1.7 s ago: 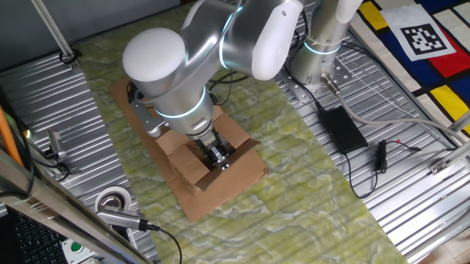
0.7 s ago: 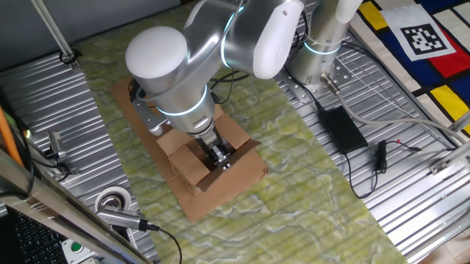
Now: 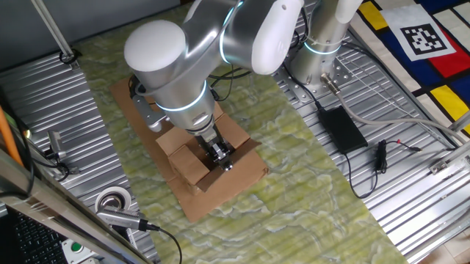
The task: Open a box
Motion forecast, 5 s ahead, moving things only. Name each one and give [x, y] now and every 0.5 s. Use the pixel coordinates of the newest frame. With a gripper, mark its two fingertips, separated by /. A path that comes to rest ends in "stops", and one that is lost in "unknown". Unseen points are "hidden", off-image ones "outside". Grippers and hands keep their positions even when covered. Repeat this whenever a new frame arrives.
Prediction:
gripper: [225, 165]/[215, 151] [225, 168]/[214, 153] [225, 169]/[214, 154] [224, 170]/[213, 155] [222, 169]/[214, 160] [222, 170]/[214, 161] [218, 166]/[218, 165] [218, 166]/[218, 165] [217, 165]/[217, 164] [217, 165]/[217, 164] [219, 166]/[215, 160]

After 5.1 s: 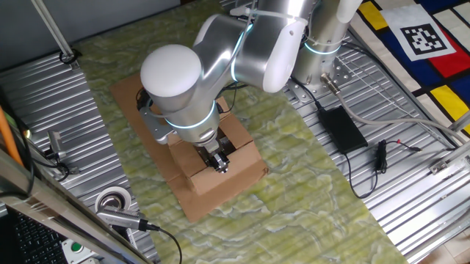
gripper: [219, 166]/[215, 160] [220, 165]/[212, 155] [213, 154]/[207, 148] [210, 152]/[206, 148] [210, 152]/[205, 148] [206, 153]/[201, 149] stops

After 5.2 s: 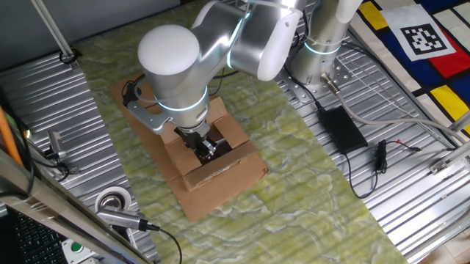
gripper: [203, 155]/[198, 151] [202, 155]/[196, 151] [200, 155]/[195, 151] [198, 152]/[192, 149] [194, 149]/[180, 146] [188, 146]/[174, 146] [186, 145]/[173, 147] [191, 144]/[171, 148] [193, 145]/[169, 149] [194, 145]/[167, 150] [191, 146]/[165, 152]

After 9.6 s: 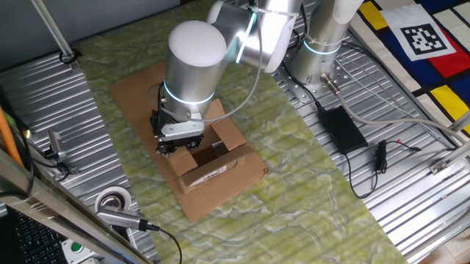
gripper: [185, 151]/[168, 155] [185, 150]/[169, 154] [186, 150]/[170, 153] [187, 149]/[170, 152] [188, 149]/[171, 151] [188, 149]/[171, 151] [188, 149]/[171, 151] [191, 147]/[174, 148] stops

